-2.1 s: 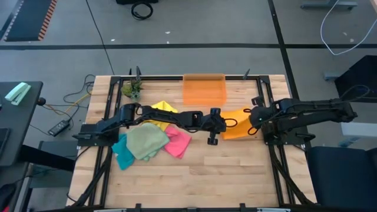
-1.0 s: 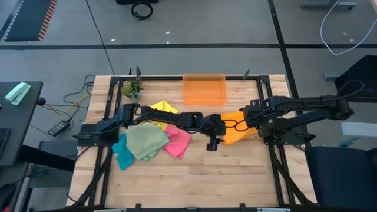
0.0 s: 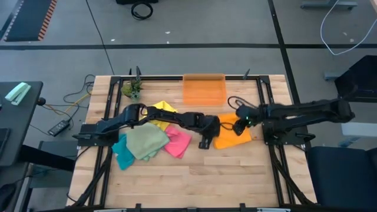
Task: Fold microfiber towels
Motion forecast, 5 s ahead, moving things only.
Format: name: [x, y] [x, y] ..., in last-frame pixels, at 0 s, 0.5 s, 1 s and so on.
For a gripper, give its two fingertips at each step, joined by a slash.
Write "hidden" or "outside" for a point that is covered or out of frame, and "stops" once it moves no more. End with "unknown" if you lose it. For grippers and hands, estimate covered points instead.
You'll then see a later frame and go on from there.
orange microfiber towel: [232, 130] [226, 136] [220, 143] [214, 149] [214, 149] [214, 149] [214, 149] [215, 147] [216, 144] stops
robot's left gripper: [210, 139]/[209, 139] [191, 152]/[191, 152] [195, 142]/[194, 145] [196, 138]/[196, 144] [197, 138]/[198, 144] [196, 141]/[197, 146] [198, 144]/[198, 145] [200, 139]/[200, 139] [199, 138]/[199, 139] [199, 127]/[201, 132] [200, 134]/[200, 137]
robot's right gripper: [231, 128]/[235, 124] [223, 148]/[225, 145] [227, 142]/[231, 138] [226, 143]/[231, 139] [226, 145]/[230, 141] [227, 143]/[228, 142] [227, 144]/[227, 143] [229, 138]/[230, 137] [230, 134]/[231, 133] [229, 133]/[232, 130] [222, 142]/[227, 136]

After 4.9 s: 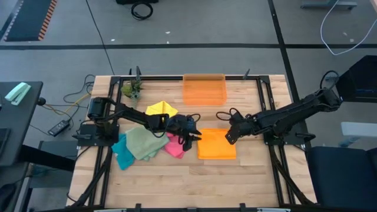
orange microfiber towel: [216, 144] [216, 144] [222, 136] [227, 127] [230, 122] stops
yellow microfiber towel: [161, 115] [161, 115] [161, 115] [161, 115] [165, 115] [175, 117] [180, 128] [180, 143] [180, 159] [180, 165] [179, 164]
robot's left gripper: [201, 133]/[202, 138] [188, 133]/[188, 133] [167, 119]/[168, 121] [166, 115]/[167, 122] [169, 117]/[169, 117] [177, 91]/[177, 92] [180, 165]/[180, 166] [175, 177]/[175, 177] [174, 179]/[174, 180] [167, 183]/[167, 184] [168, 180]/[168, 180]
robot's right gripper: [227, 135]/[232, 129] [215, 148]/[215, 147] [228, 135]/[228, 135] [227, 121]/[227, 120] [227, 124]/[227, 124] [228, 131]/[228, 131] [222, 157]/[222, 157] [200, 175]/[200, 174] [196, 181]/[196, 181] [194, 182]/[193, 173] [191, 184]/[189, 175]

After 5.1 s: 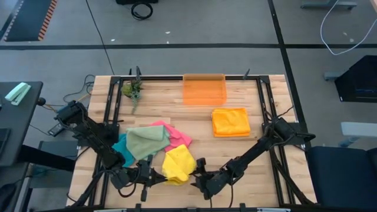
yellow microfiber towel: [179, 164] [178, 164] [179, 163] [180, 162] [185, 162] [189, 165] [195, 167] [201, 171] [207, 174] [208, 177] [208, 180]
robot's left gripper: [168, 179]/[168, 180] [172, 171]/[172, 172] [172, 169]/[172, 169] [172, 165]/[172, 166] [168, 170]/[168, 170] [168, 171]/[168, 172] [177, 162]/[177, 162] [190, 165]/[190, 165] [193, 196]/[193, 196] [194, 192]/[193, 199] [201, 168]/[201, 170]
robot's right gripper: [191, 184]/[189, 175] [189, 181]/[188, 172] [188, 179]/[187, 171] [187, 174]/[187, 173] [200, 158]/[200, 158] [211, 162]/[211, 162] [211, 148]/[211, 148] [224, 159]/[224, 159] [223, 202]/[223, 202] [228, 209]/[227, 202] [219, 196]/[220, 196]

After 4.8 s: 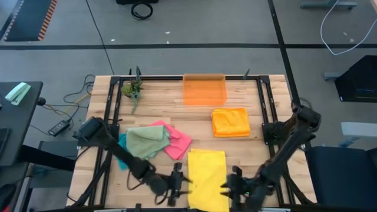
yellow microfiber towel: [208, 180] [208, 180] [210, 176] [211, 173] [213, 173] stops
robot's left gripper: [195, 179]/[194, 188] [205, 164]/[205, 165] [201, 163]/[201, 164] [197, 161]/[197, 162] [197, 167]/[197, 167] [208, 182]/[208, 182] [197, 179]/[197, 179] [189, 181]/[186, 187] [188, 181]/[185, 188] [189, 180]/[187, 185] [189, 180]/[187, 184]
robot's right gripper: [220, 193]/[220, 187] [222, 191]/[222, 190] [236, 164]/[236, 164] [226, 191]/[226, 191] [235, 179]/[235, 179] [245, 166]/[245, 166] [240, 183]/[240, 183] [239, 192]/[238, 188] [240, 205]/[237, 196] stops

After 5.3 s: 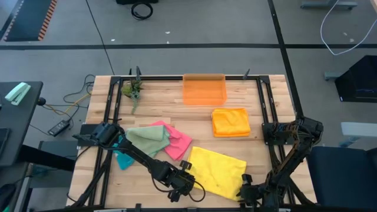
yellow microfiber towel: [215, 173] [216, 173] [219, 175] [218, 175] [218, 175] [218, 175] [218, 175] [218, 174] [218, 169] [217, 165] [216, 168]
robot's left gripper: [189, 180]/[187, 184] [189, 181]/[188, 184] [193, 180]/[193, 180] [196, 175]/[196, 175] [197, 171]/[197, 171] [197, 169]/[196, 169] [197, 167]/[196, 168] [198, 166]/[198, 166] [202, 136]/[202, 136] [203, 123]/[203, 123] [197, 150]/[197, 151]
robot's right gripper: [239, 201]/[238, 196] [240, 198]/[239, 197] [242, 196]/[241, 194] [245, 198]/[244, 194] [241, 199]/[241, 190] [241, 198]/[241, 190] [244, 192]/[245, 186] [245, 185]/[245, 185] [249, 148]/[249, 148] [249, 135]/[249, 135] [244, 163]/[244, 163]

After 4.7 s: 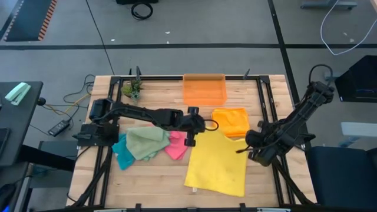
yellow microfiber towel: [217, 163] [216, 169] [217, 171] [217, 174] [217, 176] [217, 177] [217, 178] [217, 178] [218, 179] [214, 173] [218, 171]
robot's left gripper: [201, 129]/[201, 129] [193, 164]/[193, 164] [191, 171]/[191, 172] [188, 179]/[188, 179] [187, 181]/[187, 181] [188, 180]/[188, 181] [187, 184]/[187, 185] [188, 180]/[187, 186] [198, 170]/[198, 170] [193, 167]/[193, 167] [199, 173]/[199, 174]
robot's right gripper: [247, 143]/[247, 143] [243, 174]/[243, 174] [243, 182]/[243, 182] [242, 191]/[242, 191] [242, 193]/[242, 193] [243, 197]/[243, 197] [243, 197]/[243, 197] [243, 201]/[242, 194] [239, 186]/[239, 186] [233, 167]/[233, 166] [232, 155]/[232, 155]

